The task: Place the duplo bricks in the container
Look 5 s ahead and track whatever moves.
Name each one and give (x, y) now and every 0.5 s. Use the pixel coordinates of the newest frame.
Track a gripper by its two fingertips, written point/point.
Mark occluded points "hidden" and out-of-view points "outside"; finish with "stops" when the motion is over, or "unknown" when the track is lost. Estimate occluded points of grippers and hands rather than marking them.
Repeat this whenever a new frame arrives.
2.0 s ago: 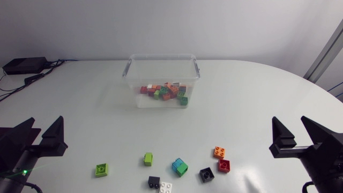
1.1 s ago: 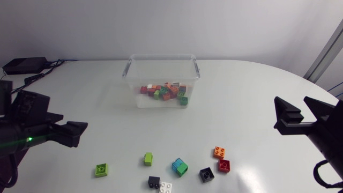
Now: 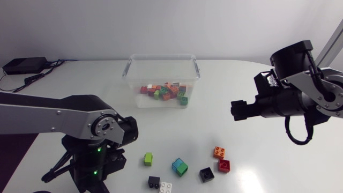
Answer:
red duplo brick: hidden hidden hidden hidden (126, 121) (129, 82) (136, 61) (147, 85) (152, 99) stops
orange duplo brick: (219, 152) (219, 152) (219, 152) (219, 152) (219, 152) (219, 153) (214, 132) (200, 93) (188, 66) (177, 58) (169, 78)
robot's left gripper: outside outside outside (98, 181)/(104, 189) (119, 118)/(127, 123) (123, 80)/(131, 84) (129, 54)/(138, 56) (138, 57)/(146, 58) (120, 48)/(138, 55) (97, 90)/(107, 109) (88, 126)/(90, 149)
robot's right gripper: (229, 115)/(254, 111) (224, 108)/(248, 105) (224, 111)/(247, 107) (212, 138)/(234, 130) (214, 161)/(226, 143) (217, 163)/(223, 145) (215, 146)/(218, 139) (198, 97)/(203, 92) (186, 62)/(193, 59) (174, 57)/(181, 54) (166, 61)/(179, 55)

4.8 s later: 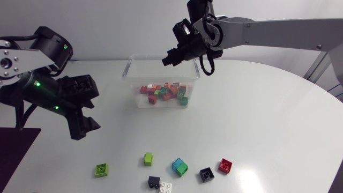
red duplo brick: (152, 100) (152, 100) (152, 100) (152, 100) (152, 100) (152, 100) (152, 100) (152, 100) (160, 103) stops
orange duplo brick: (169, 61) (169, 102) stops
lime green duplo brick: (101, 170) (101, 170) (101, 170) (100, 160) (105, 130) (117, 85) (131, 59) (142, 46) (146, 84) (147, 94) (147, 94)
red duplo brick: (225, 166) (225, 166) (225, 166) (225, 166) (225, 166) (225, 166) (227, 158) (227, 134) (213, 89) (202, 82) (194, 87)
robot's left gripper: (93, 110)/(99, 132) (96, 147)/(93, 172) (103, 157)/(99, 181) (103, 171)/(101, 181) (107, 126)/(108, 136) (117, 82)/(122, 89) (132, 55)/(138, 58) (140, 43)/(147, 45) (134, 50)/(151, 58) (125, 107)/(132, 128) (125, 131)/(126, 156)
robot's right gripper: (169, 61)/(175, 58) (171, 55)/(190, 46) (199, 106)/(217, 90) (225, 167)/(237, 144) (224, 182)/(231, 157) (224, 183)/(229, 160) (225, 167)/(227, 159) (226, 139)/(230, 131) (209, 94)/(215, 87) (189, 63)/(195, 59) (178, 47)/(185, 44)

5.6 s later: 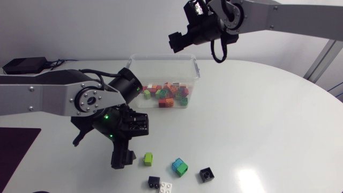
lime green duplo brick: (148, 159) (148, 159) (148, 159) (146, 142) (143, 114) hidden hidden hidden hidden (148, 96) (148, 96)
black duplo brick: (206, 175) (206, 175) (206, 175) (206, 175) (206, 175) (208, 165) (211, 153) (210, 134) (195, 86) (181, 45) (175, 50)
robot's left gripper: (135, 136)/(133, 162) (147, 143)/(144, 169) (150, 151)/(147, 172) (146, 160)/(145, 169) (142, 119)/(144, 128) (137, 62)/(143, 68) (143, 53)/(149, 57) (137, 48)/(152, 52) (119, 66)/(137, 81) (128, 124)/(133, 151) (137, 156)/(134, 187)
robot's right gripper: (169, 47)/(188, 40) (193, 60)/(215, 49) (220, 113)/(238, 93) (217, 166)/(224, 136) (217, 190)/(211, 159) (213, 188)/(204, 163) (209, 181)/(205, 172) (213, 148)/(210, 138) (197, 86)/(200, 77) (176, 49)/(181, 44) (170, 48)/(179, 43)

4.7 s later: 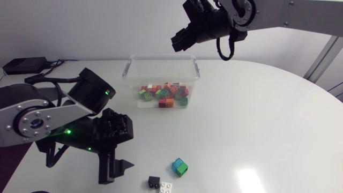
black duplo brick: (177, 42) (175, 64) (177, 99) (177, 99) (177, 99) hidden hidden hidden (177, 99) stops
black duplo brick: (154, 182) (154, 182) (154, 182) (154, 184) (137, 158) (119, 105) (108, 48) (128, 43) (147, 55) (154, 101) (154, 101)
blue and green duplo stack: (180, 167) (180, 167) (180, 167) (180, 167) (180, 167) (180, 167) (179, 168) (187, 153) (189, 108) (189, 56) (180, 48)
robot's left gripper: (131, 140)/(132, 170) (141, 169)/outside (152, 171)/outside (154, 186)/outside (136, 161)/(136, 168) (120, 111)/(122, 117) (107, 47)/(111, 51) (128, 43)/(133, 45) (144, 45)/(153, 48) (130, 55)/(147, 69) (128, 106)/(135, 131)
robot's right gripper: (172, 45)/(178, 40) (167, 48)/(183, 41) (192, 67)/(213, 55) (207, 131)/(227, 112) (191, 161)/(209, 140) (176, 172)/(190, 152) (176, 179)/(186, 164) (182, 167)/(188, 160) (189, 118)/(196, 112) (185, 61)/(193, 58) (175, 44)/(182, 42)

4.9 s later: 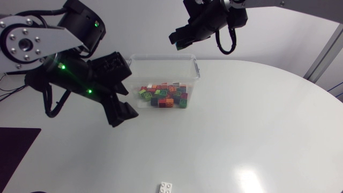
blue and green duplo stack: (181, 44) (173, 66) (181, 98) stops
white duplo brick: (166, 188) (166, 188) (166, 188) (166, 188) hidden (114, 155) (92, 144) hidden hidden (98, 100) (104, 78)
robot's left gripper: (127, 96)/(137, 119) (133, 132)/(131, 164) (153, 166)/outside (160, 181)/outside (168, 190)/outside (162, 182)/(161, 188) (113, 123)/(121, 137) (83, 137)/(93, 149) (86, 140)/(90, 145) (92, 110)/(97, 115) (99, 74)/(106, 78)
robot's right gripper: (177, 48)/(185, 45) (168, 54)/(182, 49) (199, 56)/(220, 48) (226, 105)/(247, 90) (218, 161)/(234, 138) (218, 170)/(233, 147) (217, 169)/(232, 146) (219, 170)/(234, 148) (225, 189)/(237, 165) outside/(217, 187) outside

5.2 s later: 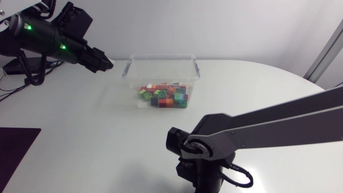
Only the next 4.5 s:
white duplo brick: (109, 64) (130, 78) (151, 92) (151, 93) stops
red-orange duplo brick: hidden hidden (203, 89) (190, 91) (178, 94) (168, 96) stops
robot's left gripper: (105, 66)/(112, 70) (138, 56)/(144, 59) (143, 62)/(157, 69) (119, 67)/(134, 85) (127, 122)/(128, 152) (148, 163)/outside (158, 190)/outside outside outside (153, 187)/outside
robot's right gripper: outside (206, 164)/(210, 159) (196, 94)/(201, 91) (178, 63)/(183, 61) (173, 64)/(179, 62) (181, 62)/(199, 58) (206, 81)/(226, 74) (221, 106)/(241, 96) (227, 110)/(249, 98) (204, 184)/(214, 156)

